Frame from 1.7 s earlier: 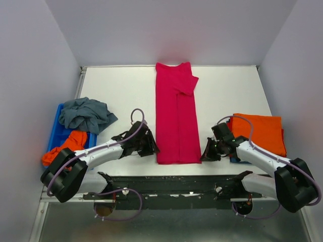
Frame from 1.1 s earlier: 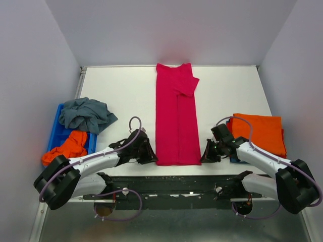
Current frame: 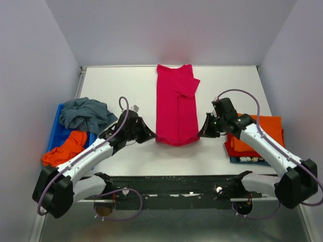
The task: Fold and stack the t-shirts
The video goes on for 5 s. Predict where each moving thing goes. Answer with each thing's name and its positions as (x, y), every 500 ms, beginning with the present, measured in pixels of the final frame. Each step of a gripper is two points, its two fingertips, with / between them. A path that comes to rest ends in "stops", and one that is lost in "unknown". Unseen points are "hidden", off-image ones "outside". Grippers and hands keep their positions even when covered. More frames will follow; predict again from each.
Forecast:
magenta t-shirt: (177, 107) (176, 102) (176, 98) (176, 97) (176, 97) (176, 98) (177, 98) (176, 99) (176, 99) (176, 100) (177, 106)
robot's left gripper: (157, 136)/(157, 136) (154, 106)/(154, 106) (155, 99)/(155, 99) (151, 104)/(158, 99) (153, 122)/(158, 119) (156, 122)/(157, 121) (156, 123)/(156, 123) (153, 126)/(156, 124) (152, 128)/(156, 126) (156, 127)/(156, 127) (156, 127)/(156, 127)
robot's right gripper: (199, 135)/(199, 135) (200, 112)/(200, 112) (197, 97)/(197, 97) (199, 107)/(204, 110) (195, 122)/(200, 125) (195, 123)/(195, 124) (196, 127)/(196, 127) (197, 126)/(201, 127) (195, 130)/(197, 131) (195, 130)/(195, 130) (202, 130)/(202, 130)

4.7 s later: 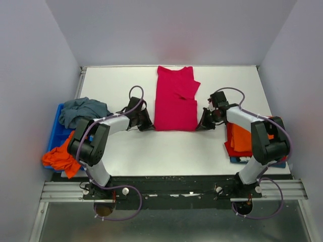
magenta t-shirt: (176, 100) (178, 107) (177, 106) (176, 101) (176, 99) (176, 99) (176, 99) (176, 99) (176, 99) (177, 101) (180, 103)
robot's left gripper: (155, 128)/(155, 128) (155, 128)/(155, 128) (154, 98)/(154, 98) (154, 79)/(154, 79) (150, 89)/(158, 84) (153, 90)/(157, 86) (153, 90)/(157, 87) (154, 90)/(158, 87) (159, 87)/(160, 86) (160, 89)/(160, 89) (167, 83)/(167, 83)
robot's right gripper: (197, 129)/(197, 129) (205, 130)/(205, 130) (200, 99)/(200, 99) (197, 83)/(197, 83) (195, 87)/(203, 92) (192, 87)/(197, 90) (194, 89)/(195, 90) (195, 90)/(195, 90) (195, 90)/(195, 90) (196, 92)/(196, 92) (204, 91)/(204, 91)

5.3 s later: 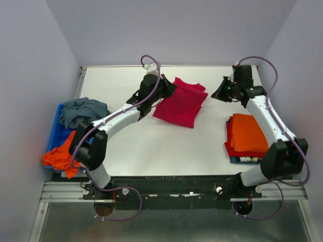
magenta t-shirt: (181, 104) (170, 109) (165, 116) (160, 123) (160, 128) (160, 133) (161, 138) (161, 140) (162, 139) (163, 136) (165, 133)
robot's left gripper: (176, 86)/(176, 86) (169, 86)/(169, 86) (149, 108)/(149, 108) (136, 116)/(136, 116) (136, 116)/(136, 116) (141, 98)/(141, 98) (139, 121)/(139, 121) (137, 133)/(137, 133) (137, 130)/(137, 130) (140, 124)/(140, 124) (152, 110)/(152, 110)
robot's right gripper: (213, 96)/(213, 96) (220, 102)/(220, 102) (198, 111)/(200, 112) (179, 125)/(185, 127) (180, 127)/(184, 129) (182, 114)/(182, 114) (192, 137)/(192, 137) (185, 134)/(195, 136) (171, 122)/(180, 123) (172, 123)/(172, 123) (186, 112)/(188, 112)

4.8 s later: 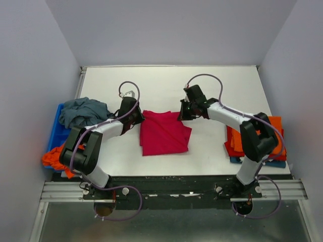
magenta t-shirt: (164, 134) (168, 131) (171, 129) (172, 129) (172, 129) (172, 129) (173, 128) (175, 128) (176, 130) stops
robot's left gripper: (144, 117)/(144, 117) (149, 111)/(158, 109) (140, 119)/(150, 116) (142, 139)/(148, 136) (146, 140)/(150, 138) (144, 141)/(149, 139) (146, 145)/(151, 143) (154, 145)/(154, 145) (152, 146)/(152, 146) (145, 145)/(157, 140) (145, 122)/(155, 119)
robot's right gripper: (179, 119)/(179, 119) (185, 118)/(198, 119) (190, 122)/(200, 124) (191, 127)/(197, 129) (197, 125)/(201, 126) (196, 126)/(198, 127) (201, 125)/(201, 125) (202, 125)/(202, 125) (208, 128)/(208, 128) (200, 120)/(210, 124) (192, 121)/(198, 124)

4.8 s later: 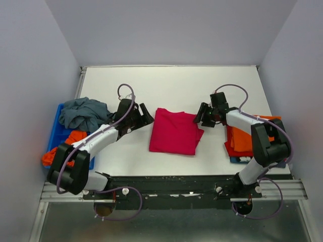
robot's left gripper: (143, 124)/(154, 120) (151, 118)/(159, 116) (156, 116)/(157, 115) (156, 117)/(156, 117) (156, 117)/(156, 117) (156, 116)/(156, 116) (155, 116)/(155, 116) (155, 117)/(155, 117) (157, 114)/(157, 114) (160, 111)/(160, 111) (157, 110)/(160, 110)
robot's right gripper: (194, 121)/(201, 124) (189, 120)/(194, 121) (192, 122)/(192, 122) (186, 129)/(186, 129) (180, 123)/(180, 123) (188, 114)/(195, 114) (178, 111)/(187, 112) (182, 117)/(184, 118) (195, 113)/(196, 114) (195, 115)/(205, 118) (193, 119)/(200, 121)

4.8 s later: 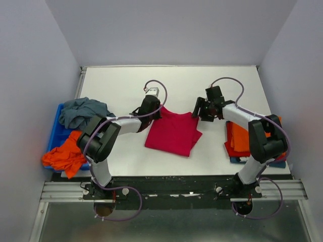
magenta t-shirt: (173, 132) (174, 131) (174, 131) (177, 129) (182, 127) (187, 125) (215, 118) (251, 127) (264, 137) (262, 134) (260, 131)
robot's left gripper: (160, 111)/(160, 111) (154, 112)/(159, 111) (151, 115)/(159, 113) (156, 111)/(161, 110) (161, 110)/(161, 110) (167, 109)/(167, 109) (190, 101)/(190, 101) (230, 120)/(230, 120) (246, 129)/(246, 129) (244, 119)/(244, 119) (235, 107)/(235, 107)
robot's right gripper: (192, 116)/(202, 119) (193, 118)/(199, 119) (195, 116)/(195, 116) (195, 116)/(195, 116) (195, 116)/(195, 116) (203, 111)/(203, 111) (243, 100)/(243, 100) (294, 110)/(294, 110) (312, 124)/(312, 124) (304, 118)/(304, 118) (285, 110)/(285, 110)

